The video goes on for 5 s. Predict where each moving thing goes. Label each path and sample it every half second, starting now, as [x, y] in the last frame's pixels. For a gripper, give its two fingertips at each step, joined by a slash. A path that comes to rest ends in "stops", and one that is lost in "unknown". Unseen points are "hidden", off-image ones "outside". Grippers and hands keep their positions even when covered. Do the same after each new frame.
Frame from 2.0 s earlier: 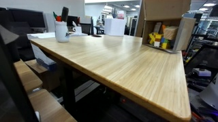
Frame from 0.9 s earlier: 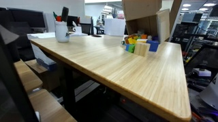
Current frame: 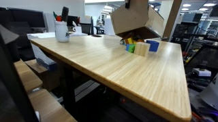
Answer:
cardboard box: [137, 19] [135, 20] [134, 21] [134, 21] [134, 22] [134, 22] [135, 21] [136, 20] [139, 20] [144, 20] [151, 22]
dark blue block: hidden hidden hidden hidden hidden hidden hidden hidden hidden [155, 46] [160, 47]
gripper: [127, 10]/[126, 9] [125, 13]/[124, 13] [124, 15]/[123, 15] [123, 17]/[122, 17] [123, 18]/[122, 18] [124, 19]/[123, 19] [124, 17]/[123, 17] [123, 12]/[122, 12] [125, 10]/[124, 10] [131, 7]/[130, 7] [139, 5]/[138, 4]

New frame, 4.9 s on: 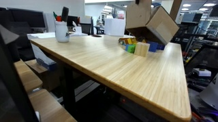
cardboard box: [151, 21] [154, 23] [156, 25] [158, 25] [162, 25] [166, 24] [167, 23] [168, 22] [169, 22] [167, 21] [164, 17]
large blue block: [152, 46] [151, 46] [149, 46] [148, 46] [147, 46] stops
dark blue block: [159, 47] [161, 47] [162, 48] [162, 48] [162, 48] [162, 48] [162, 48] [163, 48] [163, 48] stops
gripper: [138, 5]/[137, 5] [143, 2]/[142, 2] outside outside outside outside outside outside outside outside outside

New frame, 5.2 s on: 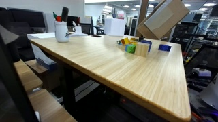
cardboard box: [163, 16] [153, 11] [142, 7] [138, 5] [133, 3] [131, 3] [131, 5] [131, 7] [131, 8] [131, 9] [126, 11]

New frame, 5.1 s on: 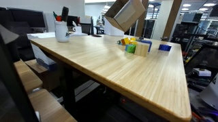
cardboard box: [125, 11] [124, 10] [126, 10] [119, 11] [112, 12] [110, 12] [108, 13] [107, 16] [107, 19] [109, 21] [112, 22]
gripper: outside outside outside outside outside outside outside outside [109, 5]/[109, 6] [113, 7]/[113, 8] [117, 9]/[117, 10]

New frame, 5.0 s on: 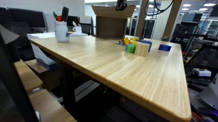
cardboard box: [112, 22] [113, 22] [113, 27] stops
gripper: [117, 9]/[117, 10] [119, 9]/[120, 11] [126, 7]/[127, 14] [132, 3]/[132, 12] [134, 8]/[132, 14] [136, 9]/[136, 12] [142, 6]/[143, 6] stops

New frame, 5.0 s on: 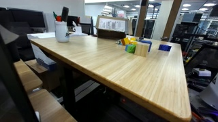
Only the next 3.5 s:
gripper: [143, 6]/[143, 6] [143, 6]/[143, 6] [145, 8]/[144, 7] [148, 6]/[147, 5] [152, 6]/[153, 5] [156, 10]/[156, 10] stops

